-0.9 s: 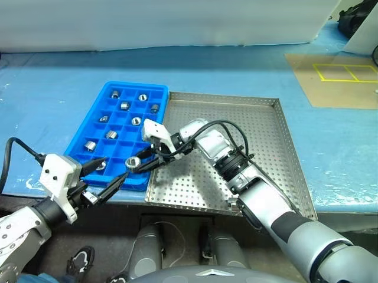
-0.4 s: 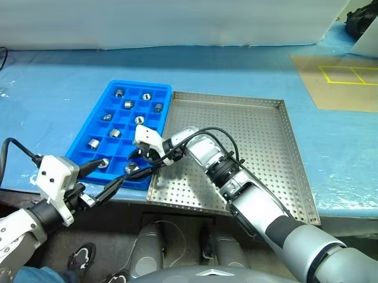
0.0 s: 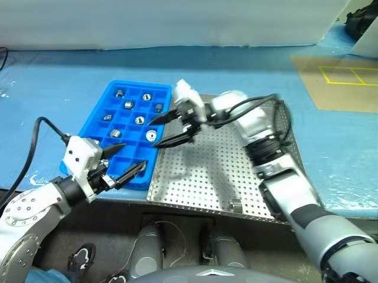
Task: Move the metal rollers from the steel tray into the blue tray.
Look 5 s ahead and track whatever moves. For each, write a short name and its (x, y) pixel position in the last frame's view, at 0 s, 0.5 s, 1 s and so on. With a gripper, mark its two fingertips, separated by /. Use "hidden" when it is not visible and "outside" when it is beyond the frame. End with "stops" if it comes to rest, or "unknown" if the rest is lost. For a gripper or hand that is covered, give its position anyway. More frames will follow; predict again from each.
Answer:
metal roller: (141, 169) hidden (130, 173) (131, 173) (131, 172) (131, 172) (135, 170) (138, 168) stops
metal roller: (236, 206) (225, 202) (226, 203) (222, 203) (224, 204) (215, 199) (179, 175) (142, 151) (123, 139) (113, 140) (125, 151)
left gripper: (126, 144)/(147, 161) (154, 139)/(169, 157) (151, 146)/(165, 165) (146, 151)/(160, 170) (144, 152)/(159, 171) (139, 152)/(154, 170) (111, 151)/(132, 166) (84, 149)/(109, 162) (70, 146)/(99, 158) (83, 143)/(110, 156) (94, 141)/(118, 156)
right gripper: (148, 124)/(152, 146) (230, 170)/(243, 193) (230, 187)/(248, 209) (208, 189)/(226, 209) (216, 195)/(227, 209) (213, 193)/(219, 203) (178, 170)/(183, 180) (143, 147)/(146, 156) (125, 134)/(126, 144) (118, 137)/(116, 149) (120, 135)/(117, 149)

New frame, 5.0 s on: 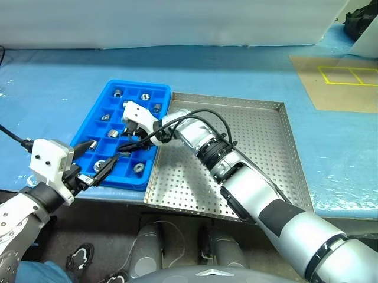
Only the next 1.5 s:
left gripper: (94, 141)/(118, 156) (117, 130)/(139, 144) (125, 118)/(148, 130) (126, 114)/(149, 125)
right gripper: (120, 135)/(117, 149) (146, 108)/(144, 123) (168, 105)/(164, 118) (172, 103)/(167, 117)

